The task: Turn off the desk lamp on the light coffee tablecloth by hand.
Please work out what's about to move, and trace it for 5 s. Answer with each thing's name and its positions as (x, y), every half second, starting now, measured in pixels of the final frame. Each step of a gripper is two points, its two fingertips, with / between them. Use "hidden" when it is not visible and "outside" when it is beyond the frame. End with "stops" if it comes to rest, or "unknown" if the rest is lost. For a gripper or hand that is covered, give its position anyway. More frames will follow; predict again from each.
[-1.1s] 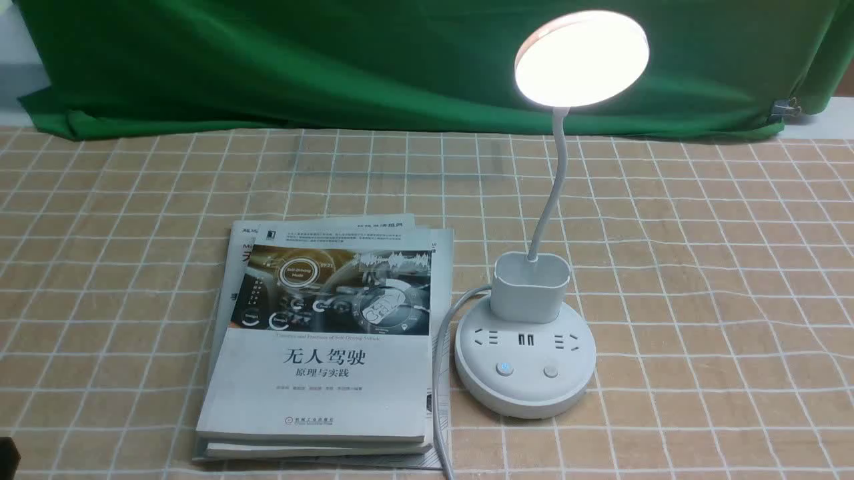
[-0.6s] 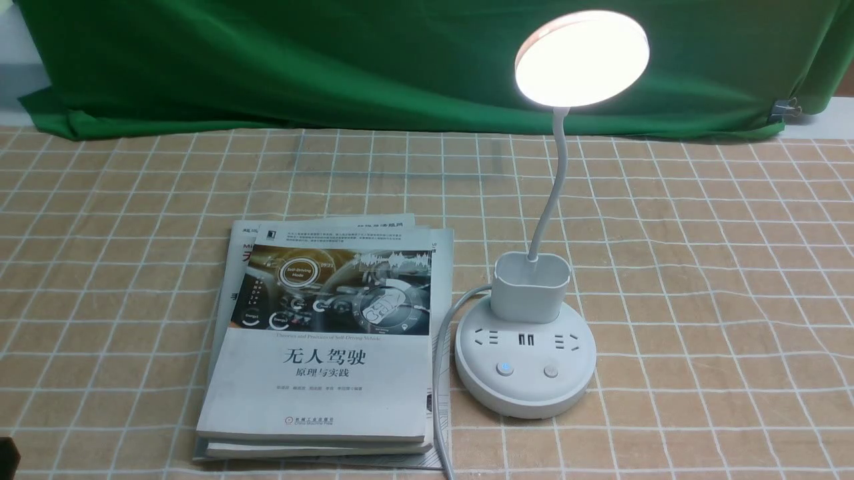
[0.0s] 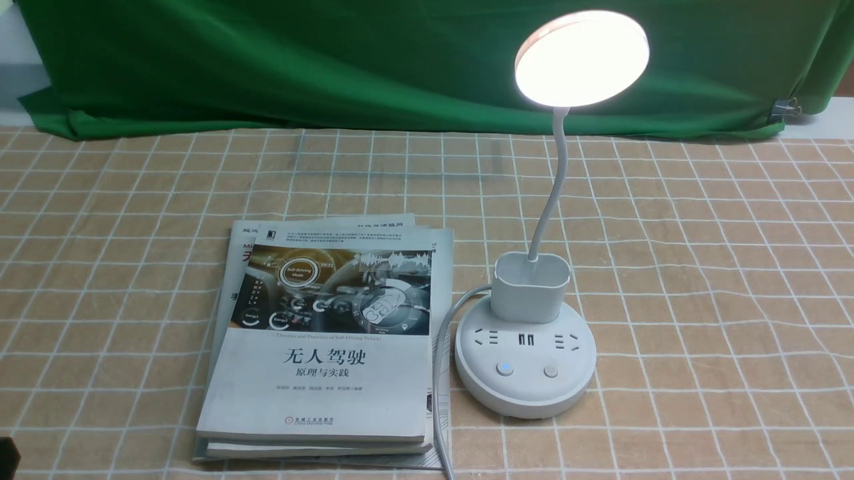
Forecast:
robot's right gripper: outside outside outside (769, 449)/(776, 448) (590, 382)/(593, 381) (556, 361)/(560, 360) (548, 370)/(551, 369) (553, 354)/(557, 353) (667, 422)/(673, 420) (714, 359)/(722, 356) outside

